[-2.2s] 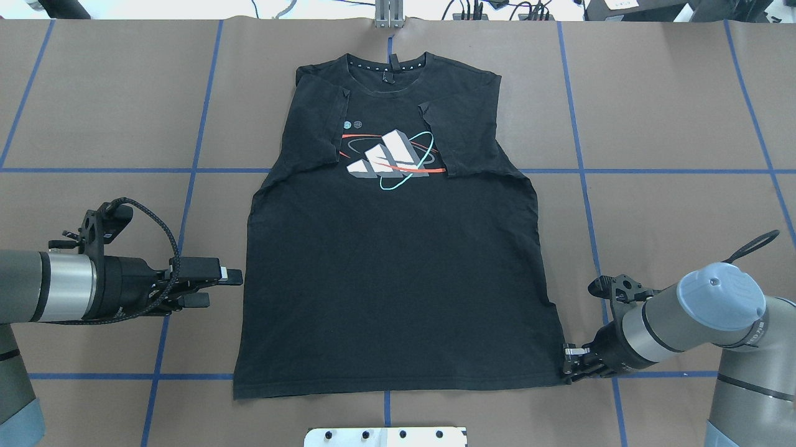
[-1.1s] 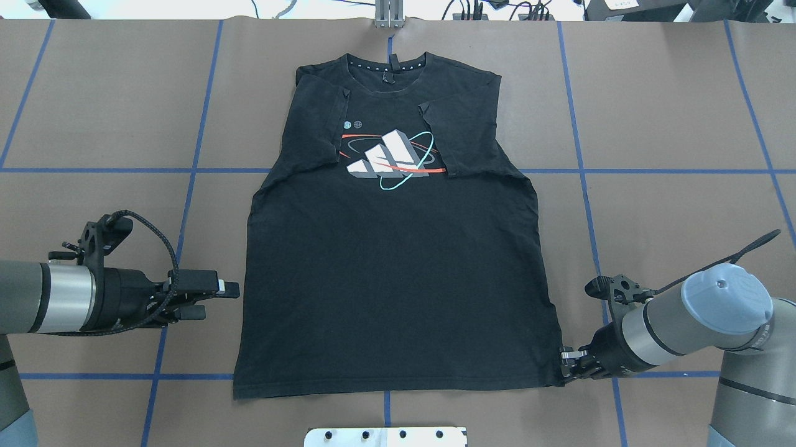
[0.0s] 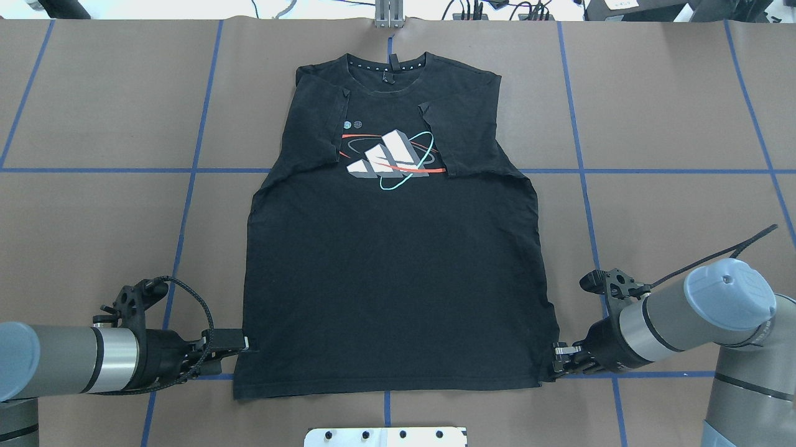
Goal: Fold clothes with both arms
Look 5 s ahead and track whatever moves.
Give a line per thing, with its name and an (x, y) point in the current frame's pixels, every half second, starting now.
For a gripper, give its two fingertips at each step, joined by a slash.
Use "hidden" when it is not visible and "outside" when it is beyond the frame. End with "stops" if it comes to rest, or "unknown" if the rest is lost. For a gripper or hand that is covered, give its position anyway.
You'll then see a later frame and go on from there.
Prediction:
black printed t-shirt: (396, 240) (396, 240) (396, 240) (396, 240) (396, 240) (396, 240) (395, 250) (395, 282) (396, 326) (394, 321) (394, 288)
robot's left gripper: (222, 367)/(258, 349) (227, 374)/(263, 357) (232, 382)/(268, 366) (232, 388)/(268, 373) (240, 387)/(267, 375) (255, 380)/(257, 379) (243, 382)/(245, 381) (228, 430)/(230, 430) outside outside (185, 384)/(186, 383)
robot's right gripper: (549, 371)/(550, 372) (552, 366)/(553, 366) (555, 362)/(556, 362) (554, 362)/(555, 362) (554, 362)/(554, 362) (554, 361)/(554, 361) (559, 370)/(559, 370) (609, 422)/(610, 422) outside (617, 433)/(618, 433) (597, 325)/(598, 325)

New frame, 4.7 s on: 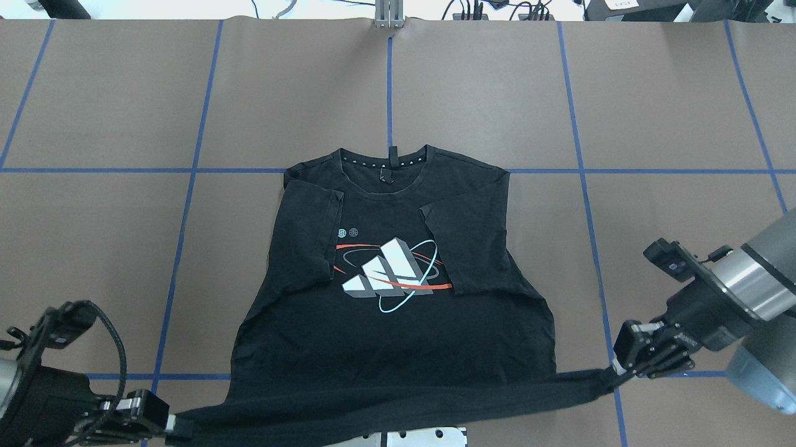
black printed t-shirt: (393, 307) (395, 272) (397, 252) (398, 248) (395, 243) (393, 239) (395, 230) stops
robot's left gripper: (192, 429)/(193, 429) (194, 328)/(195, 328) (222, 256)/(223, 256) (233, 218)/(235, 217) (242, 180)/(243, 179) (252, 161)/(253, 160) (248, 160)/(250, 159) (246, 159)/(247, 158) (253, 155)/(254, 155) (248, 157)/(260, 149) (235, 162)/(265, 139)
robot's right gripper: (602, 383)/(603, 383) (591, 271)/(591, 272) (585, 201)/(586, 202) (575, 173)/(575, 173) (565, 157)/(565, 158) (554, 143)/(555, 143) (556, 142)/(556, 142) (559, 143)/(560, 143) (545, 137)/(545, 137) (534, 141)/(535, 143) (529, 130)/(551, 154)

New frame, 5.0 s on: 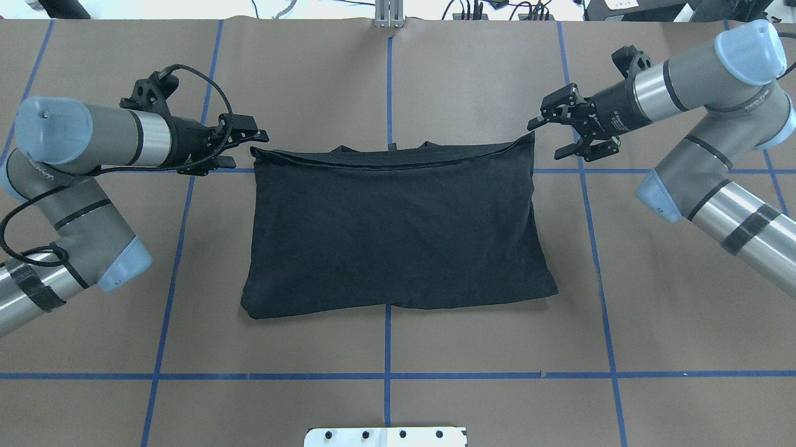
black printed t-shirt: (397, 228) (397, 228) (397, 228) (397, 228) (397, 228) (395, 232) (397, 263) (409, 296) stops
robot's left gripper: (235, 162)/(265, 138) (236, 157)/(266, 133) (239, 154)/(271, 128) (241, 153)/(273, 127) (240, 153)/(273, 127) (240, 153)/(272, 128) (241, 154)/(273, 128) (242, 157)/(274, 132) (241, 183)/(274, 160) (216, 232)/(250, 209) (202, 263)/(237, 241)
robot's right gripper: (529, 130)/(553, 156) (532, 192)/(562, 219) (530, 257)/(563, 279) (530, 271)/(562, 292) (529, 276)/(553, 292) (530, 300)/(531, 301) (505, 374)/(506, 375) (487, 435)/(495, 438) (484, 382)/(519, 395) (495, 314)/(529, 333) (492, 296)/(525, 316)

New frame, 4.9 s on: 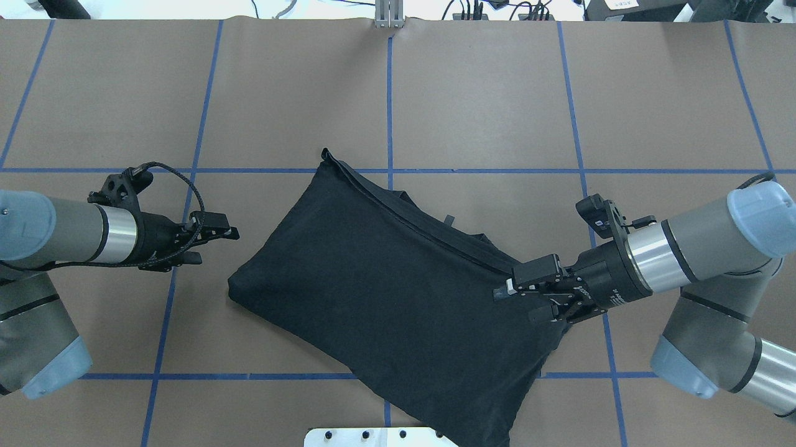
black printed t-shirt: (408, 299) (408, 299) (408, 299) (408, 299) (408, 299) (408, 299) (410, 299) (406, 293) (396, 277) (386, 262) (383, 246)
robot's left gripper: (202, 258)/(237, 236) (209, 278)/(244, 257) (219, 287)/(255, 266) (228, 290)/(262, 270) (228, 292)/(262, 272) (229, 295)/(263, 276) (240, 293)/(260, 282) (247, 287)/(249, 286) (239, 238)/(241, 237) (267, 155)/(269, 154) (302, 100)/(303, 99)
robot's right gripper: (493, 298)/(526, 318) (492, 290)/(524, 311) (494, 285)/(526, 306) (495, 283)/(527, 305) (496, 281)/(528, 303) (497, 279)/(529, 301) (498, 275)/(530, 298) (502, 271)/(533, 293) (505, 263)/(536, 287) (509, 254)/(540, 278) (518, 239)/(547, 264)

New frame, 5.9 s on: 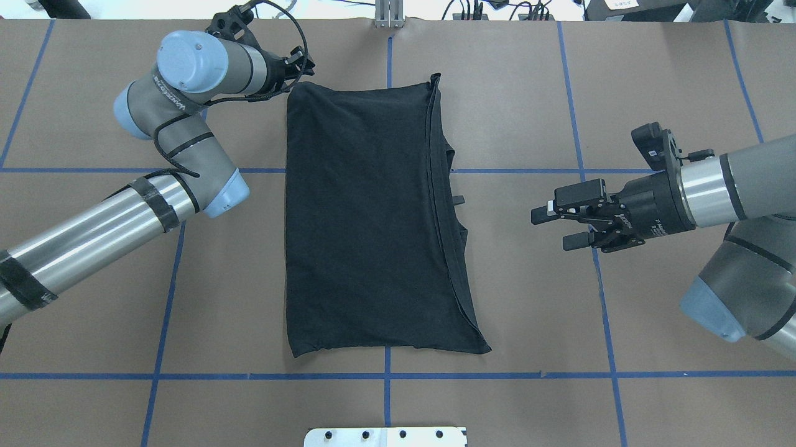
robot's left gripper: (288, 86)/(308, 72) (256, 85)/(289, 60) (233, 103)/(266, 77) (222, 114)/(255, 89) stops
robot's right gripper: (531, 219)/(560, 243) (509, 215)/(545, 229) (468, 244)/(512, 243) (446, 286)/(493, 275) (452, 298)/(497, 282) (456, 300)/(500, 284) (458, 302)/(502, 286) (465, 295)/(509, 278) (479, 288)/(523, 271) (481, 289)/(525, 272) (458, 289)/(503, 272)

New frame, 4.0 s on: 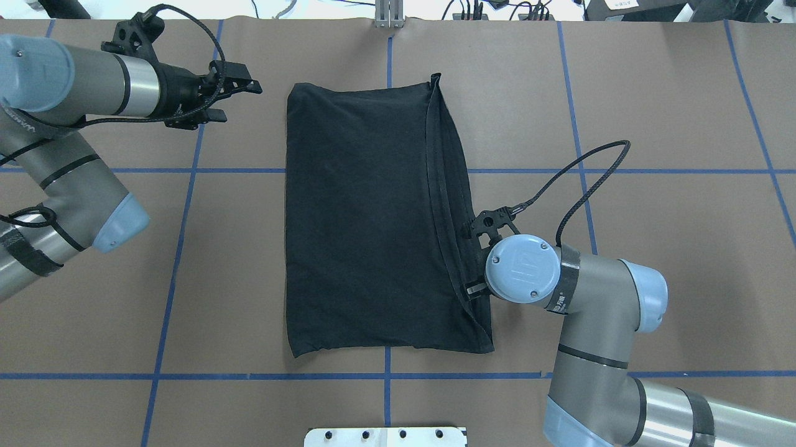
robot's right gripper: (479, 288)/(523, 271) (480, 289)/(525, 272) (458, 290)/(502, 272) (453, 299)/(496, 281) (460, 298)/(503, 280) (467, 288)/(511, 270) (479, 281)/(522, 263) (486, 277)/(529, 260) (477, 266)/(522, 249) (454, 264)/(498, 247) (452, 267)/(496, 250)

